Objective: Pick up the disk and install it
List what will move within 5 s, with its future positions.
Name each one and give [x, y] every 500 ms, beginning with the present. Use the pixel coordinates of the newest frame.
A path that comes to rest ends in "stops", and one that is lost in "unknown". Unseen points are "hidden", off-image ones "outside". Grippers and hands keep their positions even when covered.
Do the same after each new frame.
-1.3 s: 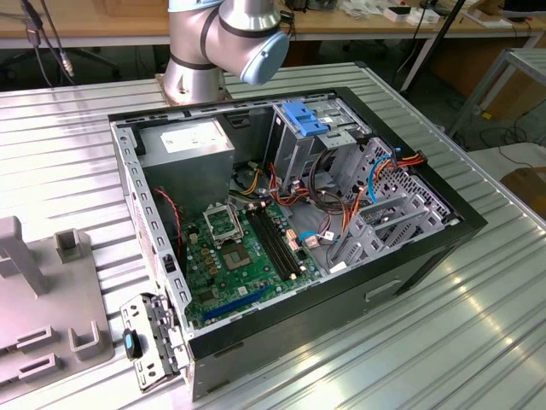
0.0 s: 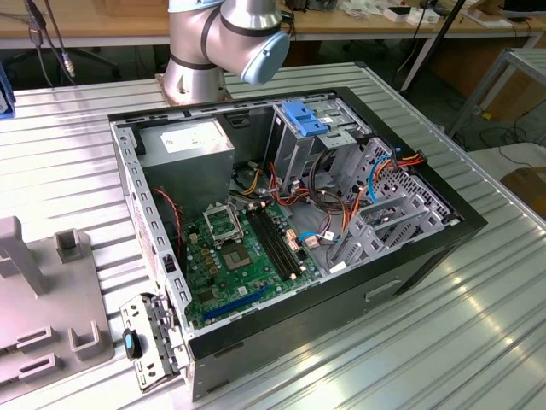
hard disk in blue caddy: [5, 96] [7, 90] [9, 83] [11, 77] [13, 70] [14, 65] [16, 62] [17, 59] [19, 56] [21, 53] [23, 51]

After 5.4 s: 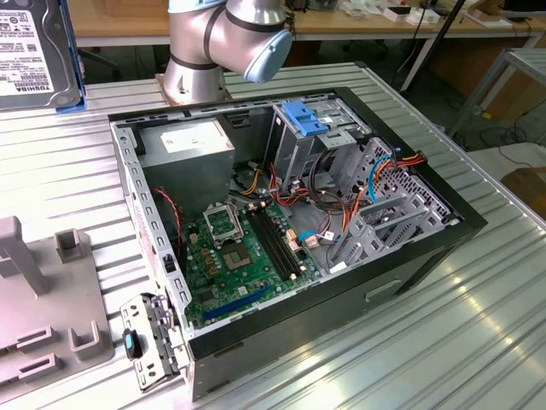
hard disk in blue caddy: [24, 50] [26, 48] [29, 46] [34, 45] [41, 44] [47, 43] [56, 42] [66, 41] [73, 41] [81, 41] [90, 40]

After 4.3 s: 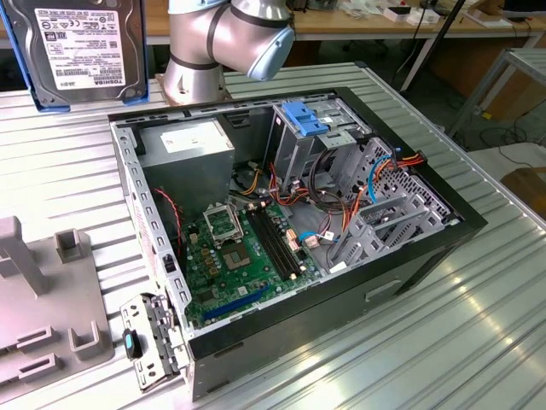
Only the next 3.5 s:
hard disk in blue caddy: [77, 41] [86, 40] [95, 40] [102, 40] [111, 39] [119, 39] [128, 38] [135, 38]

